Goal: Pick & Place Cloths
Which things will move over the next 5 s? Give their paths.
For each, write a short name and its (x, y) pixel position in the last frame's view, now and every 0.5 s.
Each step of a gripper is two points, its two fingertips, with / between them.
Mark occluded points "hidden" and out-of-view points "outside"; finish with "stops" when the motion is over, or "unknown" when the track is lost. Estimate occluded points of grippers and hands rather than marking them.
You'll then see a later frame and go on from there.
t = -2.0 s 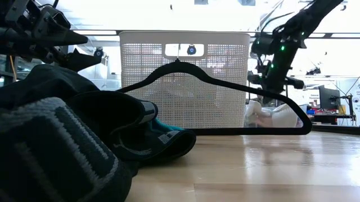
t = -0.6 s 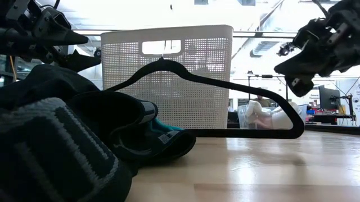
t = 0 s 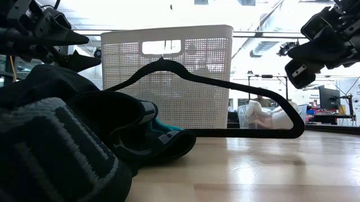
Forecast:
dark gray underwear: hidden hidden hidden hidden hidden hidden hidden hidden (28, 104) (33, 78) (50, 40)
robot's left gripper: (97, 64)/(85, 46) (97, 69)/(86, 52) (94, 74)/(84, 55) (83, 68)/(75, 52) (52, 91)/(53, 77) (31, 106)/(34, 100) (17, 121)/(18, 118) (10, 127)/(9, 128) (1, 104)/(1, 104) (34, 41)/(33, 41) (62, 15)/(62, 15)

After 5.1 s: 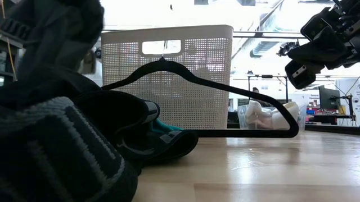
dark gray underwear: (55, 34) (91, 17) (101, 7) (103, 24) (104, 48) (103, 70) (101, 83) hidden hidden hidden hidden
robot's left gripper: (69, 11)/(69, 10) outside outside outside (107, 26)/(107, 26) (103, 48)/(103, 48) (100, 74)/(100, 74) (101, 90)/(101, 90) (97, 97)/(98, 97) (95, 98)/(102, 97) (95, 90)/(106, 88)

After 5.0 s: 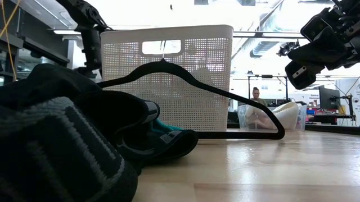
robot's left gripper: (95, 90)/(106, 88) (100, 80)/(111, 77) (109, 72)/(113, 72) (107, 77)/(113, 78) (108, 81)/(118, 81) (108, 85)/(115, 85) (104, 84)/(104, 84) (95, 99)/(95, 99) (97, 87)/(102, 86) (91, 67)/(99, 62) (85, 43)/(89, 34)

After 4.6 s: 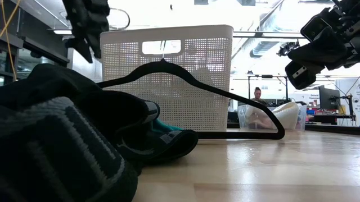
white cloth: hidden hidden hidden hidden hidden hidden hidden hidden (24, 60) (65, 35) (106, 9)
black underwear with lettered waistband: (58, 137) (58, 137) (58, 137) (58, 137) (58, 137) (58, 137) (59, 137) (66, 138) (79, 139) stops
teal underwear with black waistband: (147, 137) (147, 137) (147, 137) (147, 137) (147, 137) (147, 137) (148, 137) (151, 138) (156, 138) stops
robot's left gripper: (91, 62)/(98, 56) (81, 38)/(84, 29) (52, 53)/(47, 43) (8, 71)/outside outside outside outside outside outside outside outside

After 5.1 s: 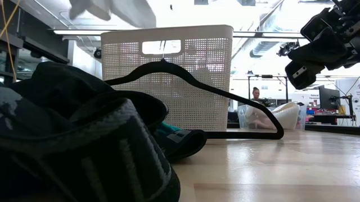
white cloth: (114, 4) (101, 29) (98, 50) (103, 68) (107, 83) (107, 87) (108, 91) stops
robot's left gripper: outside (101, 12)/(101, 12) (94, 45)/(94, 45) (99, 64)/(99, 64) (107, 73)/(107, 73) (108, 75)/(108, 75) (110, 86)/(110, 86) (110, 94)/(110, 94) (112, 96)/(113, 96) (109, 87)/(113, 86) (98, 70)/(100, 67)

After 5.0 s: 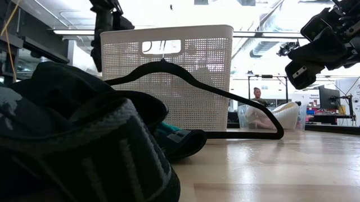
robot's left gripper: (98, 70)/(100, 67) (103, 67)/(105, 64) (107, 60)/(105, 59) (72, 65)/(69, 65) (80, 64)/(74, 67) (80, 70)/(73, 76) (88, 70)/(83, 76) (87, 70)/(87, 70) (90, 63)/(90, 64) (96, 77)/(96, 77) (96, 96)/(96, 96)

